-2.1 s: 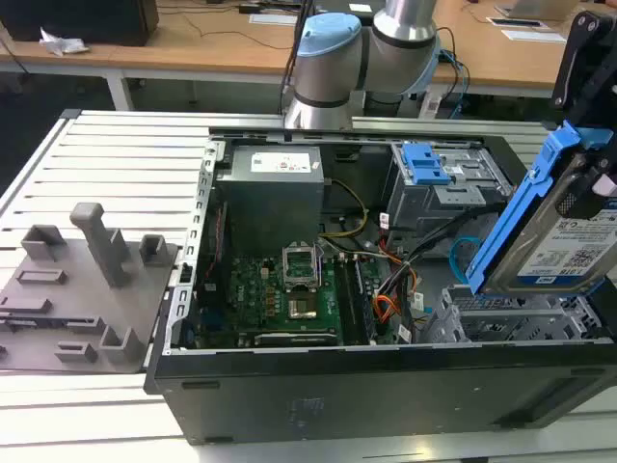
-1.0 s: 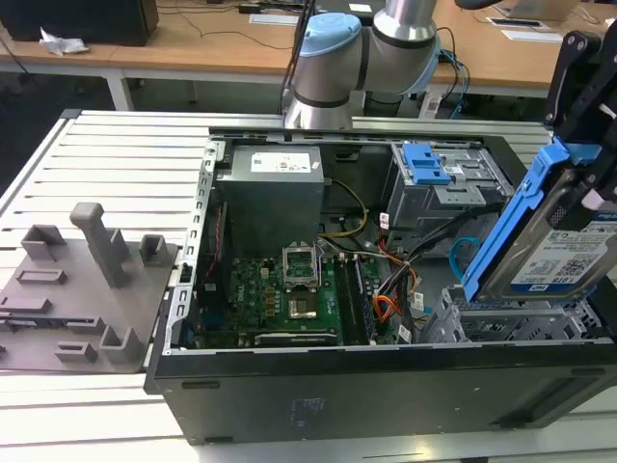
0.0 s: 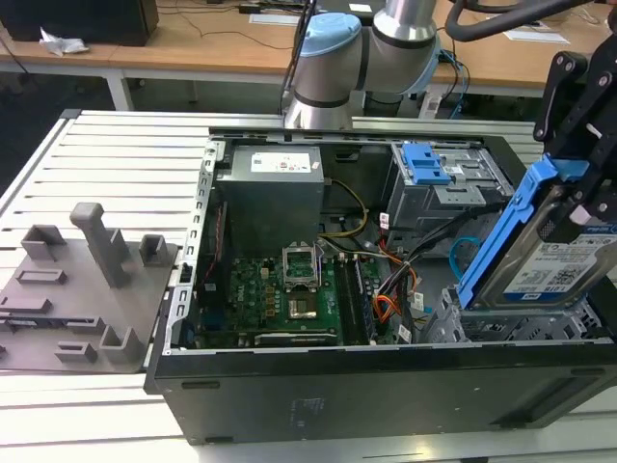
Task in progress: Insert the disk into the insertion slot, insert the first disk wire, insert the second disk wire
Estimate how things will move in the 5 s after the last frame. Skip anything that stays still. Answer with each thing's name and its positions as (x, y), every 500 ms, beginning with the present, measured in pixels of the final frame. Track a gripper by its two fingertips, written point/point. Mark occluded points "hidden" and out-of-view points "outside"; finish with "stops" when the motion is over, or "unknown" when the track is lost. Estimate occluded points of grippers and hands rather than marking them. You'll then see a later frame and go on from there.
hard disk in blue caddy: (559, 236) (553, 243) (549, 234) (541, 220) (540, 224) (539, 228) (540, 229) (542, 231) (545, 232) (547, 237) (545, 243)
gripper: (531, 210)/(547, 236) (526, 218)/(541, 243) (512, 197)/(526, 220) (511, 194)/(525, 216) (512, 198)/(525, 220) (510, 203)/(523, 225) (512, 205)/(525, 227) (514, 202)/(527, 225) (518, 206)/(532, 229) (522, 211)/(537, 235) (517, 220)/(531, 244)

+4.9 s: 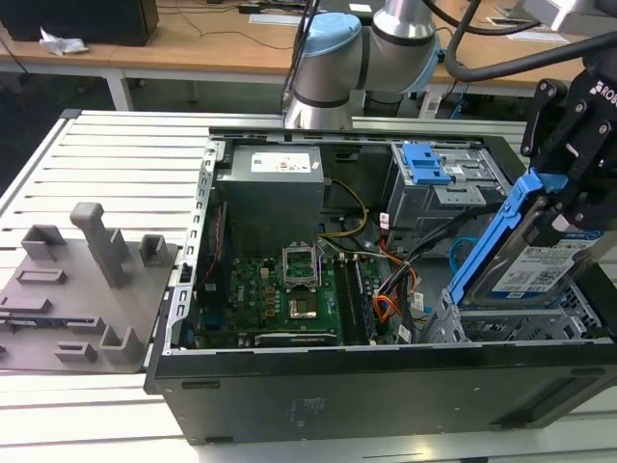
hard disk in blue caddy: (547, 241) (540, 251) (535, 258) (532, 261) (529, 265) (526, 268) (515, 285) (485, 329) stops
gripper: (518, 218)/(533, 241) (512, 228)/(526, 251) (508, 233)/(522, 256) (505, 239)/(517, 262) (501, 244)/(514, 267) (500, 246)/(512, 269) (499, 246)/(512, 270) (498, 243)/(514, 273) (503, 256)/(506, 261) stops

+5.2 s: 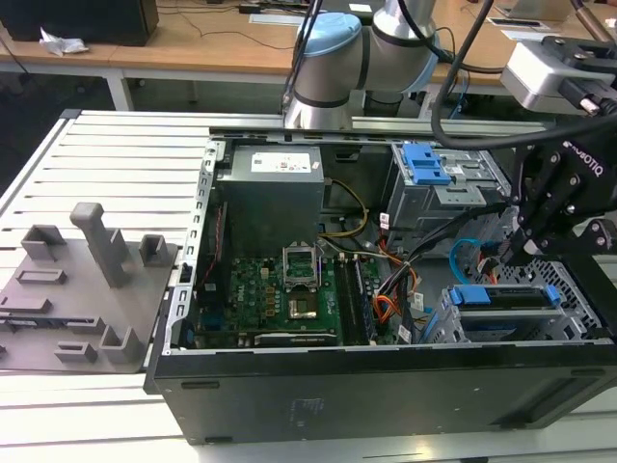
gripper: (509, 259)/(510, 259) (515, 260)/(515, 261) (511, 266)/(511, 267) (507, 275)/(507, 275) (509, 280)/(509, 280) (508, 281)/(508, 282) (506, 284)/(506, 284) (505, 285)/(506, 285) (505, 285)/(505, 285) (505, 285)/(505, 285) (502, 279)/(508, 291)

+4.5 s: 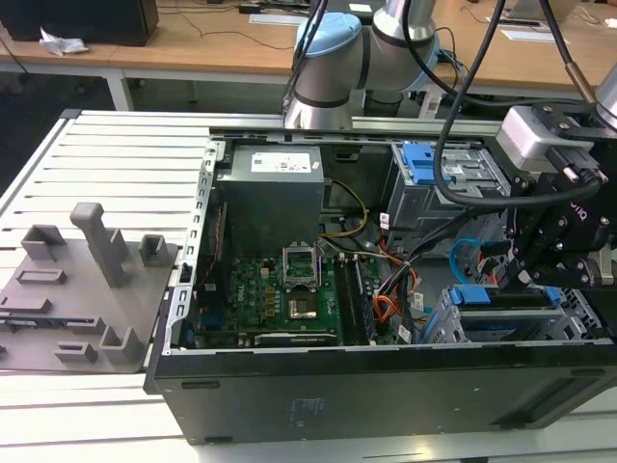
gripper: (505, 285)/(505, 285) (502, 279)/(508, 291) (514, 274)/(526, 296) (516, 274)/(528, 296) (523, 265)/(536, 287) (523, 263)/(535, 285) (515, 250)/(527, 271) (508, 237)/(518, 256) (502, 227)/(513, 246) (499, 223)/(510, 241) (494, 223)/(504, 240)

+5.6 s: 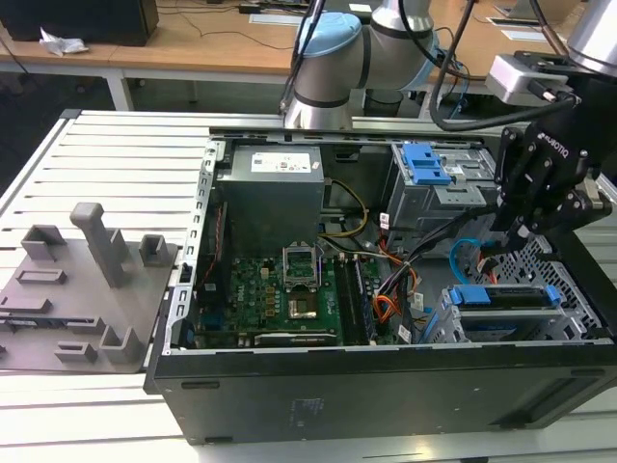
red and orange power cable with black connector: (490, 261) (490, 261) (490, 261) (490, 261) (490, 261) (493, 266) (499, 273) (503, 275) stops
gripper: (495, 231)/(507, 248) (491, 237)/(502, 254) (491, 239)/(501, 254) (494, 244)/(497, 249) (497, 244)/(500, 249) (502, 247)/(506, 252) (514, 269)/(517, 274) (520, 273)/(523, 279) (522, 278)/(526, 284) stops

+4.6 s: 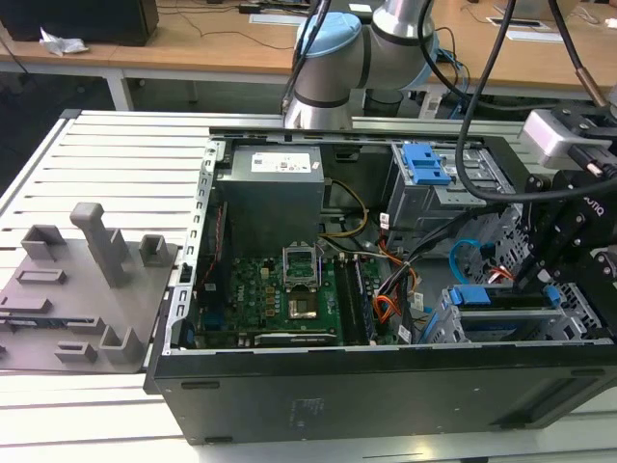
gripper: (521, 280)/(524, 286) (523, 281)/(526, 287) (522, 281)/(526, 287) (522, 281)/(526, 287) (521, 284)/(524, 290) (519, 281)/(526, 293) (529, 268)/(536, 280) (535, 260)/(543, 273) (539, 266)/(539, 266) (539, 266)/(539, 266) (530, 267)/(530, 268)

